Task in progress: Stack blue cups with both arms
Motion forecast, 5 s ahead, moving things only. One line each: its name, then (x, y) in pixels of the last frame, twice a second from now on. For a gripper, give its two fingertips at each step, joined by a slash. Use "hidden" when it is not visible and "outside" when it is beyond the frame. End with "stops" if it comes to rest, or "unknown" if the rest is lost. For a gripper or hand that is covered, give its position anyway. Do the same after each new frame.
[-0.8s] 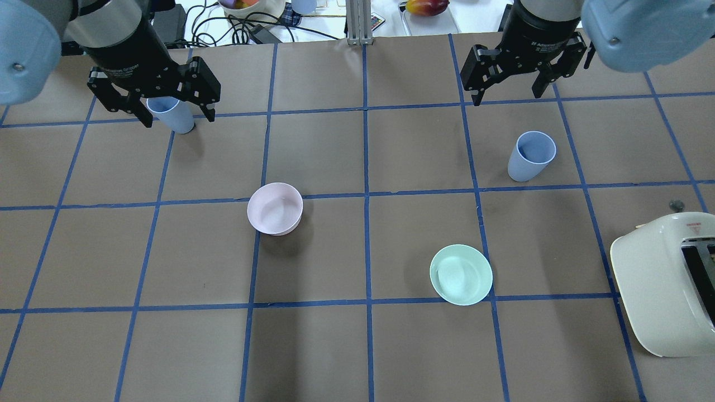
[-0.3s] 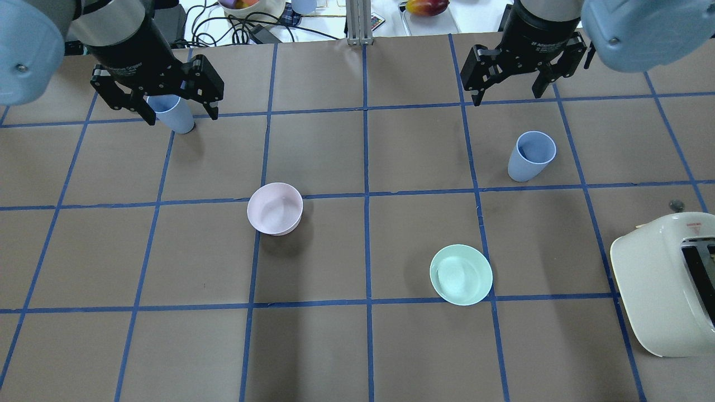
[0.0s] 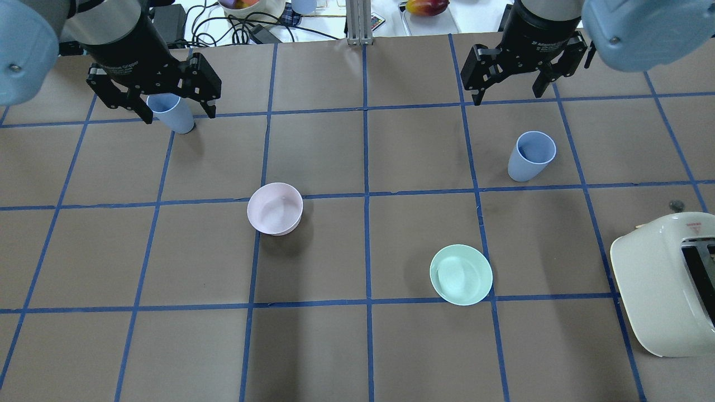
blue cup: (171, 109) (171, 109) (171, 109) (171, 109) (171, 109) (169, 105) (175, 98) (229, 93) (305, 140) (350, 192) (358, 214)
blue cup: (532, 155) (532, 155) (532, 155) (532, 155) (532, 155) (532, 155) (532, 157) (532, 158) (535, 147) (538, 139) (535, 135)
robot's left gripper: (155, 120)/(212, 114) (159, 105)/(213, 101) (163, 77)/(206, 79) (166, 90)/(202, 98) (170, 100)/(202, 108) (179, 108)/(185, 109) (182, 96)/(184, 97) (242, 82)/(244, 82) (329, 125)/(331, 124) (375, 190)/(378, 189) (375, 205)/(378, 205)
robot's right gripper: (477, 101)/(533, 94) (500, 87)/(557, 82) (548, 92)/(599, 91) (550, 123)/(594, 123) (541, 147)/(583, 146) (538, 153)/(577, 153) (539, 162)/(563, 162) (545, 159)/(547, 159) (551, 144)/(553, 144) (555, 138)/(557, 138) (552, 135)/(554, 135)

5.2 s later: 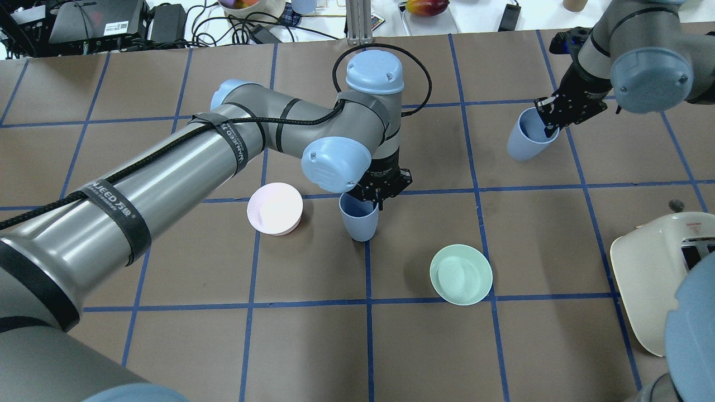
blue cup: (532, 134) (528, 134) (512, 139) (463, 152) (397, 176) (356, 194) (362, 201) (366, 209) stops
robot's left gripper: (376, 207)/(378, 207) (371, 203)/(386, 201) (341, 186)/(387, 178) (253, 147)/(303, 140) (194, 126)/(249, 123) (197, 129)/(250, 125) (195, 128)/(249, 125) (195, 128)/(249, 125) (177, 126)/(232, 126) (172, 137)/(229, 137) (174, 143)/(231, 142)
robot's right gripper: (548, 134)/(550, 134) (546, 133)/(548, 133) (541, 138)/(543, 138) (478, 152)/(480, 152) (389, 179)/(392, 179) (377, 196)/(379, 196) (383, 196)/(385, 196) (384, 201)/(388, 202) (375, 185)/(402, 187) (422, 134)/(464, 134) (478, 105)/(530, 103)

